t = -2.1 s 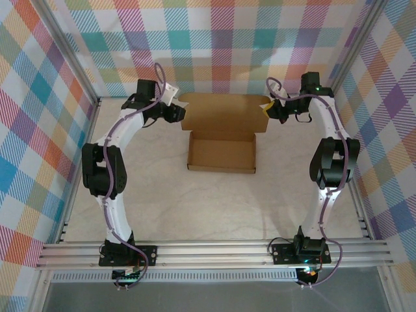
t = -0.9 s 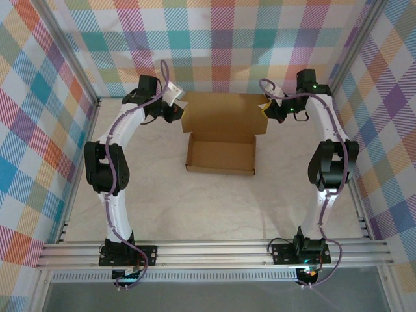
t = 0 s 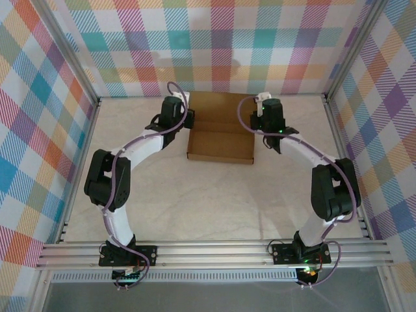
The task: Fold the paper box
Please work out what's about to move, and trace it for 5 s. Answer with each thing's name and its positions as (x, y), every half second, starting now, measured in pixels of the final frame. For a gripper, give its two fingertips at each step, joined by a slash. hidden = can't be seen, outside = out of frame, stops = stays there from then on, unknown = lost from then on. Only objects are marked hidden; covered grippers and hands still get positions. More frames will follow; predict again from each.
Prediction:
brown cardboard box: (222, 127) (224, 131) (225, 139) (224, 144) (225, 145) (227, 145) (231, 144) stops
robot's left gripper: (193, 110)/(193, 110) (192, 119)/(192, 119) (194, 128)/(194, 128) (193, 139)/(193, 139) (193, 141)/(193, 141) (197, 141)/(197, 141) (200, 139)/(200, 139) (200, 140)/(200, 140) (201, 140)/(201, 140) (191, 154)/(203, 158) (183, 140)/(200, 144)
robot's right gripper: (260, 111)/(260, 111) (258, 116)/(258, 116) (259, 126)/(259, 126) (257, 137)/(257, 137) (245, 141)/(258, 141) (240, 154)/(257, 152) (238, 156)/(254, 150) (231, 115)/(249, 112) (225, 127)/(241, 124) (227, 128)/(243, 126) (227, 138)/(242, 135)

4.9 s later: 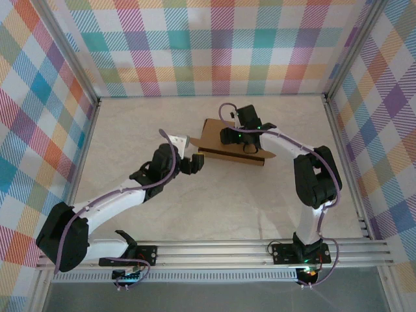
brown cardboard box: (233, 142) (234, 142) (234, 142) (235, 141) (235, 143) (235, 145) (236, 148) (239, 151) (240, 152) (239, 155) (237, 158)
robot's left gripper: (183, 148)/(201, 154) (190, 129)/(201, 128) (201, 135)/(206, 135) (204, 140)/(208, 140) (195, 140)/(208, 138) (200, 131)/(206, 129) (203, 134)/(206, 134) (206, 135)/(207, 134) (209, 135)/(209, 135) (208, 136)/(211, 135) (199, 150)/(210, 148)
robot's right gripper: (227, 136)/(242, 133) (228, 140)/(243, 137) (230, 137)/(244, 135) (233, 134)/(246, 133) (233, 132)/(249, 131) (250, 122)/(264, 124) (252, 124)/(265, 126) (254, 128)/(269, 131) (258, 138)/(274, 141) (264, 154)/(277, 158) (264, 154)/(271, 157)

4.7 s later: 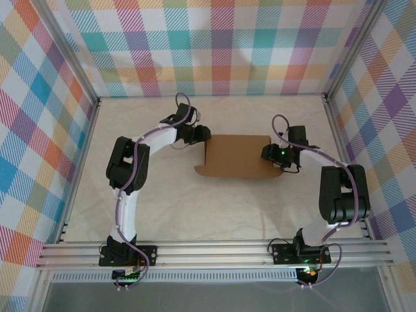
brown cardboard box: (239, 157) (236, 159) (235, 157) (234, 154) (234, 151) (235, 149) (236, 144) (239, 136) stops
robot's left gripper: (204, 138)/(211, 137) (201, 152)/(209, 150) (198, 158)/(212, 153) (200, 157)/(203, 156) (200, 156)/(202, 155) (200, 155)/(203, 154) (187, 155)/(201, 151) (194, 131)/(213, 148) (210, 138)/(217, 156) (209, 136)/(213, 148) (210, 139)/(213, 147)
robot's right gripper: (265, 155)/(274, 158) (263, 154)/(270, 156) (262, 152)/(269, 155) (259, 151)/(269, 157) (267, 147)/(279, 157) (260, 148)/(264, 154) (261, 146)/(263, 152) (266, 137)/(268, 144) stops

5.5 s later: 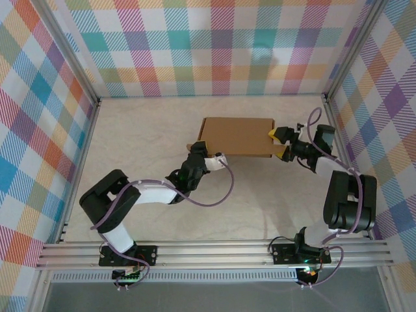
brown cardboard box: (237, 137) (237, 147) (228, 159) (218, 167) (214, 170) stops
robot's left gripper: (208, 143)/(211, 152) (209, 148)/(211, 159) (197, 156)/(198, 167) (185, 161)/(186, 172) (185, 165)/(186, 175) (185, 165)/(186, 176) (186, 165)/(186, 176) (187, 165)/(187, 175) (191, 160)/(193, 176) (196, 158)/(199, 176) (200, 152)/(203, 172)
robot's right gripper: (271, 133)/(274, 146) (289, 129)/(297, 141) (282, 129)/(296, 130) (264, 145)/(275, 131) (261, 155)/(266, 143) (259, 158)/(262, 151) (260, 158)/(260, 158) (259, 155)/(259, 155) (261, 155)/(261, 155) (258, 155)/(258, 155) (258, 155)/(258, 155)

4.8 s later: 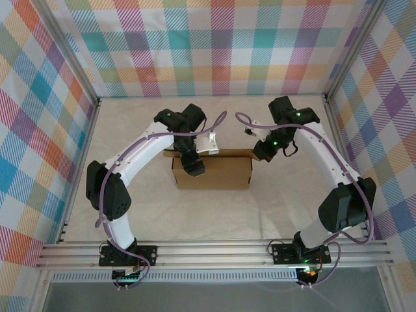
brown cardboard box: (213, 169) (211, 169) (212, 168) (212, 167) (212, 167) (213, 161) (213, 158) (212, 159) (211, 159) (211, 159) (211, 155)
robot's left gripper: (199, 155)/(201, 172) (200, 152)/(204, 173) (201, 149)/(205, 171) (202, 151)/(204, 165) (203, 154)/(205, 167) (204, 153)/(207, 165) (204, 152)/(207, 163) (204, 146)/(210, 163) (173, 119)/(193, 128) (171, 154)/(183, 150) (177, 155)/(183, 152)
robot's right gripper: (258, 154)/(258, 154) (258, 155)/(258, 155) (258, 156)/(258, 156) (258, 156)/(258, 156) (258, 155)/(258, 155) (258, 151)/(258, 151) (255, 147)/(256, 146) (255, 150)/(255, 150) (254, 161)/(254, 161) stops

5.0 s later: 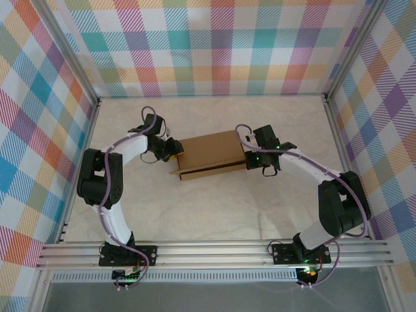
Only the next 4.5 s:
brown cardboard box: (211, 155) (210, 151) (209, 148) (209, 149) (209, 149) (208, 148) (208, 149) (208, 147) (207, 144) (208, 138)
robot's left gripper: (177, 155)/(183, 152) (178, 152)/(183, 149) (176, 151)/(181, 147) (177, 151)/(181, 148) (175, 152)/(178, 149) (175, 152)/(179, 149) (176, 152)/(179, 150) (175, 152)/(178, 150) (168, 157)/(178, 148) (185, 125)/(204, 138)
robot's right gripper: (251, 159)/(252, 159) (250, 154)/(250, 154) (238, 161)/(254, 158) (246, 154)/(265, 151) (244, 142)/(254, 152) (239, 139)/(243, 148) (237, 141)/(244, 153) (235, 141)/(239, 150) (236, 140)/(239, 147) (241, 133)/(243, 141)

